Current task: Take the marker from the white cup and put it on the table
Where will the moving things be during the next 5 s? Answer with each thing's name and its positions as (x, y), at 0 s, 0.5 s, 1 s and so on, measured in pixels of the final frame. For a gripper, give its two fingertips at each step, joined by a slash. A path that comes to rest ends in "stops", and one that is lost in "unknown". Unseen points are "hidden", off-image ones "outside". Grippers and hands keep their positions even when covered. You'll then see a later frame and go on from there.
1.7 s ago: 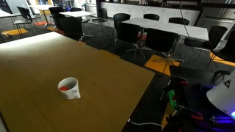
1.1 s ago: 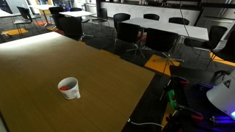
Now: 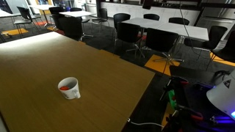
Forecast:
gripper: (141, 4)/(144, 8) (117, 19)/(111, 25) (105, 34)/(97, 44) (104, 38)/(97, 50) (101, 43)/(95, 57) (91, 54)/(84, 73) (85, 68)/(76, 87) (78, 68)/(70, 87) (74, 71)/(65, 89) (69, 74)/(61, 93) (69, 78)/(62, 94)

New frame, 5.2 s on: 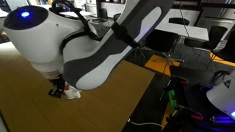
marker with red cap: (68, 91) (68, 91) hidden hidden hidden (66, 89) (65, 83) (66, 73) (77, 66) (88, 59) (86, 81)
gripper: (68, 79)/(62, 94) (65, 83)/(60, 93) (63, 85)/(59, 93) (61, 85)/(59, 90) (60, 83)/(58, 88) (62, 81)/(59, 85) (60, 76)/(57, 80) (58, 64)/(55, 69) (72, 49)/(69, 52) (86, 45)/(84, 48) (89, 65)/(90, 69)

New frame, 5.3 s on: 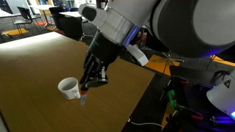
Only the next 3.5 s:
marker with red cap: (84, 96) (79, 94) (98, 85) (107, 85) (109, 88) (110, 91) (112, 90) (112, 89)
gripper: (82, 83)/(83, 88) (76, 80)/(78, 84) (97, 73)/(100, 75) (106, 74)/(109, 76) (109, 79)/(112, 80) (107, 80)/(110, 81) (104, 76)/(109, 80) (98, 70)/(105, 76)

